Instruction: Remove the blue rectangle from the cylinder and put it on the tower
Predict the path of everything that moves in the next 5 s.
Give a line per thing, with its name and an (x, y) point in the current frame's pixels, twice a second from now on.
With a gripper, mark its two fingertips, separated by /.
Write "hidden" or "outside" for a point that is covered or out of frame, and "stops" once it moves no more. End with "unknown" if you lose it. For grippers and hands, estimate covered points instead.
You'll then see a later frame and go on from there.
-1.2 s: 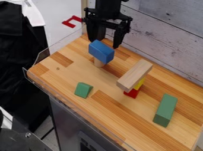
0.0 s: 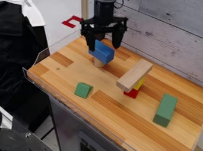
blue rectangular block: (101, 52) (101, 52) (101, 52) (101, 52) (101, 52) (101, 52) (100, 37) (105, 29) (121, 36) (131, 46) (132, 52)
black robot gripper: (92, 51)/(116, 49) (92, 52)/(114, 46) (92, 52)/(112, 44) (92, 54)/(110, 45) (93, 58)/(110, 48) (96, 60)/(109, 51) (92, 43)/(108, 38) (94, 33)/(114, 32) (111, 39)/(130, 42) (121, 47)/(139, 53) (122, 53)/(139, 60)

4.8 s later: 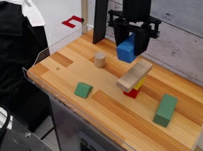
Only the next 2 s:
blue rectangular block: (130, 48) (135, 58) (136, 59) (136, 62) (136, 65)
black robot gripper: (120, 49)/(137, 55) (126, 58)/(142, 66) (127, 59)/(142, 67) (126, 62)/(142, 70) (126, 65)/(142, 73)

